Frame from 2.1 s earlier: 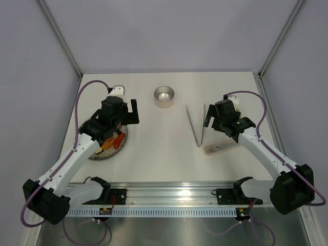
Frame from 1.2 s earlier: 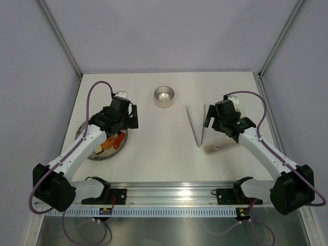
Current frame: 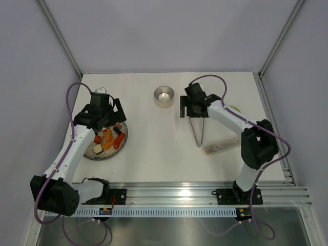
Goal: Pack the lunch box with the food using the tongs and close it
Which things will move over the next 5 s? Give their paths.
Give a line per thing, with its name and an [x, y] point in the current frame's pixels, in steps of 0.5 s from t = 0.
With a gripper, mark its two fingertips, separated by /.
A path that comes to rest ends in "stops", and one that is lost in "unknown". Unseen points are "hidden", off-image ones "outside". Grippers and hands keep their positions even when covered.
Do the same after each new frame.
round steel lunch box: [164, 97] [164, 97] [163, 98] [161, 102] [160, 109] [159, 111] [158, 111] [151, 112] [141, 113] stops
robot's right gripper: [183, 115]/[198, 115] [177, 86]/[190, 89] [171, 85]/[183, 89] [159, 91]/[171, 94] [152, 100]/[164, 103] [170, 85]/[183, 89] [173, 105]/[187, 106] [164, 111]/[178, 110] [155, 113]/[170, 110] [181, 106]/[197, 105] [190, 127]/[202, 126]

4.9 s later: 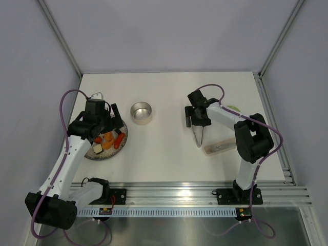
metal tongs: [197, 125] [195, 126] [186, 128] [183, 128] [183, 128] [183, 128] [183, 128] [184, 128] [181, 128] [173, 128] [171, 126]
robot's left gripper: [103, 128]/[121, 122] [103, 129]/[121, 123] [104, 129]/[122, 124] [105, 130]/[123, 125] [135, 134]/[153, 135] [171, 130]/[187, 134] [177, 131]/[193, 135] [177, 130]/[192, 133] [179, 132]/[181, 132] [170, 126]/[174, 128] [167, 131]/[172, 134]
robot's right gripper: [189, 127]/[202, 126] [189, 129]/[192, 129] [168, 132]/[170, 132] [156, 131]/[167, 130] [197, 125]/[213, 130] [217, 119]/[233, 126] [219, 121]/[236, 128] stops

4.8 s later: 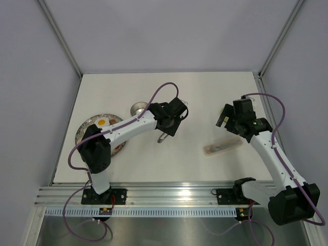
metal tongs: [171, 127] [170, 126] [134, 123] [107, 133] [110, 132] [113, 135] [116, 137] [117, 139] [117, 138] [111, 128] [130, 117]
robot's left gripper: [167, 131]/[172, 133] [166, 130]/[171, 133] [133, 124]/[140, 125] [106, 139]/[114, 137] [110, 139]/[117, 135] [113, 141]/[119, 136] [115, 140]/[122, 135] [115, 143]/[122, 138] [116, 143]/[122, 139] [111, 134]/[115, 132] [130, 119]/[135, 119]

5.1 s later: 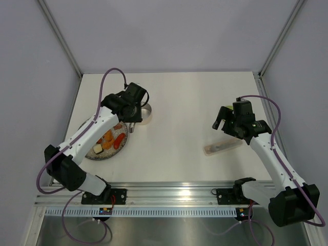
metal tongs: [134, 116] [141, 113] [142, 115] [144, 115] [144, 114] [124, 115] [104, 128] [98, 134] [93, 137] [92, 136] [92, 134]
robot's left gripper: [132, 120]/[137, 120] [141, 117]/[146, 117] [142, 120]/[146, 120] [141, 120]/[149, 119] [141, 119]/[149, 119] [121, 116]/[128, 114] [101, 132]/[108, 129] [93, 140]/[100, 135] [86, 150]/[92, 145] [87, 151]/[94, 147] [87, 144]/[94, 140]
robot's right gripper: [214, 126]/[230, 132] [214, 126]/[230, 133] [214, 126]/[231, 133] [215, 127]/[231, 134] [215, 127]/[231, 134] [212, 126]/[228, 132] [209, 124]/[225, 130] [204, 126]/[220, 132] stops

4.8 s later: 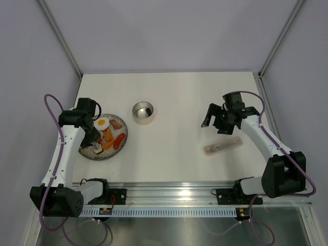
metal tongs: [91, 135] [93, 132] [91, 136] [89, 139] [88, 137] [105, 126] [127, 118] [136, 118] [136, 121] [136, 119] [137, 114]
round cream bun: hidden [83, 143] hidden hidden hidden [116, 105] [130, 104] [140, 107] [141, 111] [142, 113] [142, 115]
robot's left gripper: [87, 146]/[93, 142] [87, 143]/[95, 139] [86, 147]/[93, 143] [90, 146]/[93, 145] [86, 140]/[89, 138] [101, 125]/[104, 124] [131, 118]/[134, 117] [137, 119]/[139, 119] [136, 123]/[138, 123] [134, 124]/[141, 123] [134, 120]/[141, 119]

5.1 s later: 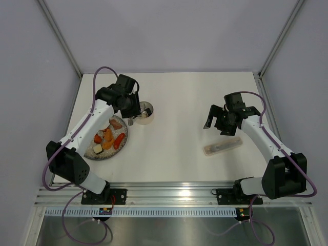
metal tongs: [137, 113] [121, 119] [105, 125] [102, 128] [102, 128] [104, 126] [106, 126] [107, 125] [109, 124] stops
robot's left gripper: [134, 117]/[141, 115] [123, 116]/[127, 115] [109, 128]/[112, 127] [106, 135]/[109, 134] [101, 138]/[107, 136] [108, 132]/[113, 129] [110, 132]/[118, 128] stops

